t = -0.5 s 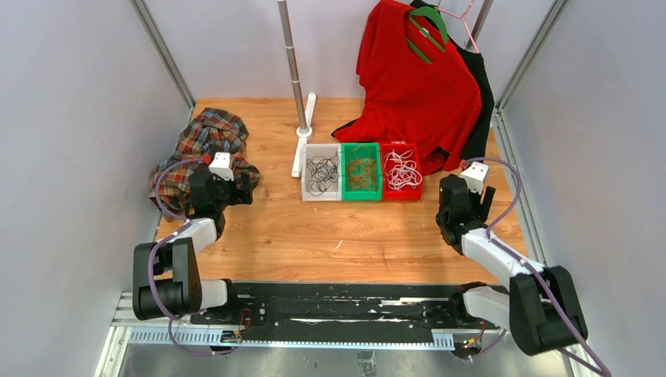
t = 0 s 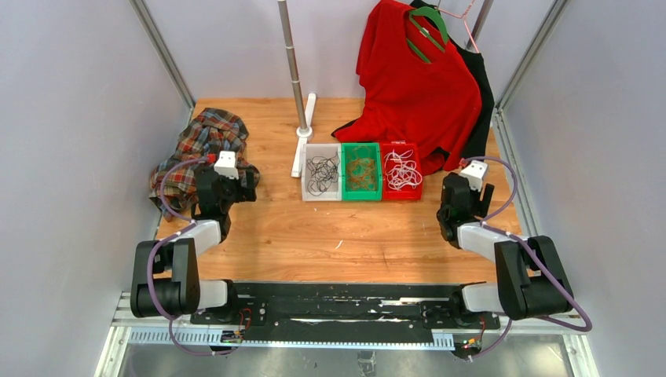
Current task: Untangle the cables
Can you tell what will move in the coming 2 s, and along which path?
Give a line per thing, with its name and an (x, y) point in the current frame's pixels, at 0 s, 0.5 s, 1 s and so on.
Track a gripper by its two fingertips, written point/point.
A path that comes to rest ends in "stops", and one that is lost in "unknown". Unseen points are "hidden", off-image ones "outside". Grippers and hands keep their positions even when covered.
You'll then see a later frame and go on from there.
robot's right gripper: (465, 190)/(488, 198) (462, 188)/(485, 196) (451, 188)/(475, 193) (446, 185)/(471, 188) (445, 186)/(470, 189)

